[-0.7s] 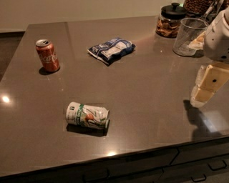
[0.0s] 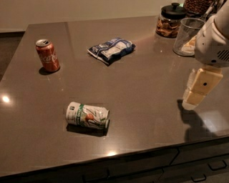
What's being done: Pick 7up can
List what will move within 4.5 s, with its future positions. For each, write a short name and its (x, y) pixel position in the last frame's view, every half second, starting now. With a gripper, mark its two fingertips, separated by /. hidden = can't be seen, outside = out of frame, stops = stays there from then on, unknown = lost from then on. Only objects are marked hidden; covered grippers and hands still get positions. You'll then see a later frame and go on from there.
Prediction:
white and green 7up can: (88, 115) (88, 115) (88, 114) (89, 114) (89, 114) (88, 115) (89, 114) (88, 114) (91, 109) (99, 94)
robot gripper: (188, 107)/(184, 49) (165, 117)/(161, 60) (145, 125)/(144, 68) (127, 131)/(129, 77) (109, 138)/(114, 85) (100, 144)/(105, 93) (94, 144)/(99, 97) (91, 137)/(95, 102) (94, 123)/(98, 100) (103, 106)/(107, 84)

